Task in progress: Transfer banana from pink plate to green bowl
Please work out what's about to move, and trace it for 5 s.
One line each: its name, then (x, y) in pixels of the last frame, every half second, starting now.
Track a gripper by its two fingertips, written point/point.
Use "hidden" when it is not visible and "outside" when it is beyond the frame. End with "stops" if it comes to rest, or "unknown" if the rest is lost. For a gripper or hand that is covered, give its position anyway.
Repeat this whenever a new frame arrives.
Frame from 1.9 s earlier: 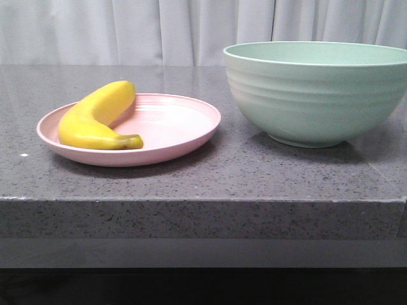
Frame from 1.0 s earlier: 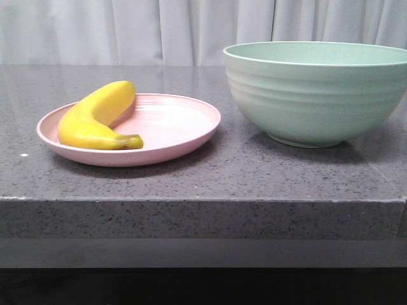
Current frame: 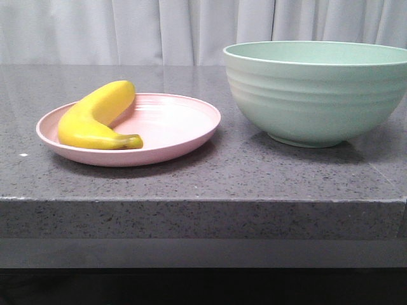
yellow banana: (97, 118) (97, 118) (97, 118) (97, 118) (97, 118) (97, 117) (105, 113) (112, 109) (145, 51) (186, 3) (214, 5)
robot's left gripper: outside outside outside outside outside/(6, 51) (59, 102)/(107, 98) (68, 133)/(115, 131) (85, 126)/(110, 125) (118, 34)/(140, 30) outside outside

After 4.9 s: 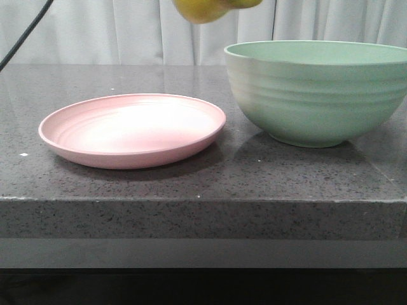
yellow banana: (211, 4) (221, 10) (231, 16) (283, 27) (295, 51) (292, 61) (290, 66) stops
robot's right gripper: outside outside outside outside outside/(316, 4) (293, 1)/(317, 7) outside outside outside outside outside

